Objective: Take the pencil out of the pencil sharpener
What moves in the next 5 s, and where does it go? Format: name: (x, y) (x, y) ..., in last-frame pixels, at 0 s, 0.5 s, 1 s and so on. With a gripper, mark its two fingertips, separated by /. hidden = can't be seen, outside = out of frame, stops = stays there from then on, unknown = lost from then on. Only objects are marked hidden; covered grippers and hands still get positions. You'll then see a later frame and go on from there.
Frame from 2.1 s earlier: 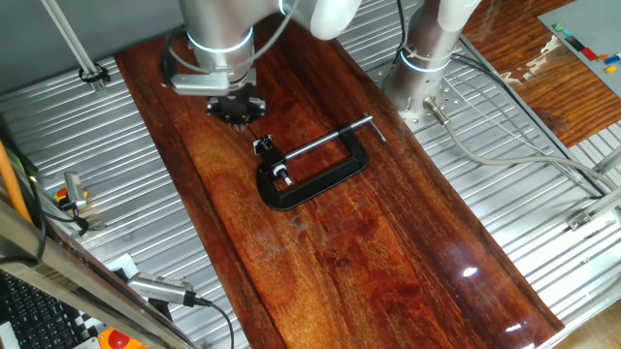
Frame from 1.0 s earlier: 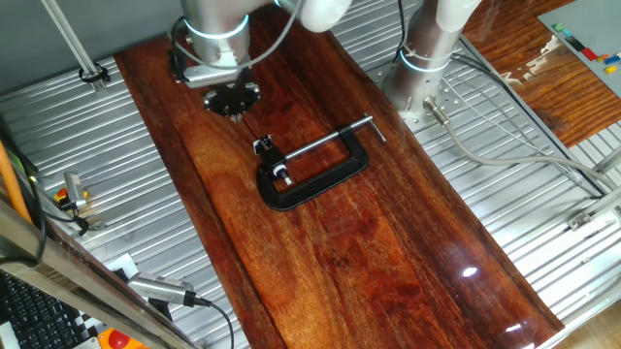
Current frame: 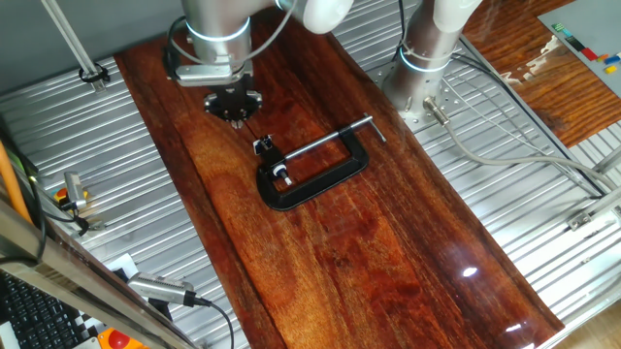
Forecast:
gripper: (237, 124)/(237, 124) (240, 124)/(237, 124) (249, 114)/(234, 118) (242, 103)/(228, 109) (243, 105)/(228, 110) (246, 112)/(231, 117) (246, 114)/(231, 119) (247, 114)/(232, 119) (252, 117)/(237, 123) (261, 127)/(247, 132) (261, 129)/(246, 134)

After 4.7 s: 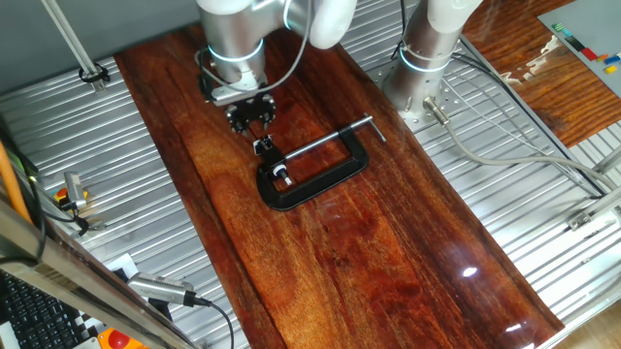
gripper: (262, 128)/(247, 133) (262, 128)/(247, 133) (260, 127)/(246, 133) (259, 130)/(245, 135) (256, 133)/(250, 135) (254, 133)/(252, 134) (252, 129)/(250, 130) (246, 124)/(244, 125) (242, 118)/(240, 119) stops

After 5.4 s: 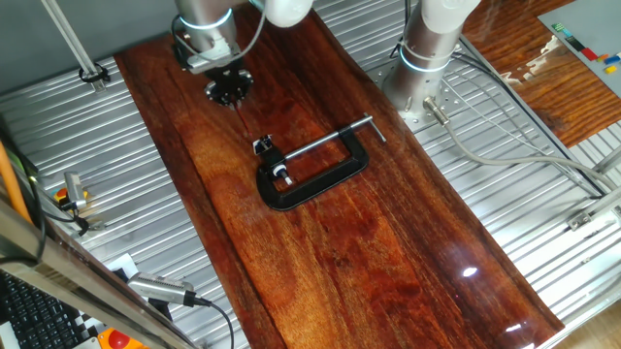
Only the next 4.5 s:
red pencil: (238, 114) (233, 114) (230, 116) (230, 124) (226, 129) (225, 131) (227, 137) (229, 141) stops
gripper: (234, 107)/(233, 107) (231, 106)/(229, 107) (231, 107)/(228, 107) (231, 117)/(229, 117) (230, 120)/(228, 120) (230, 123)/(228, 123) (233, 129)/(231, 129) (233, 129)/(230, 129) (235, 128)/(228, 127) (240, 120)/(232, 119)

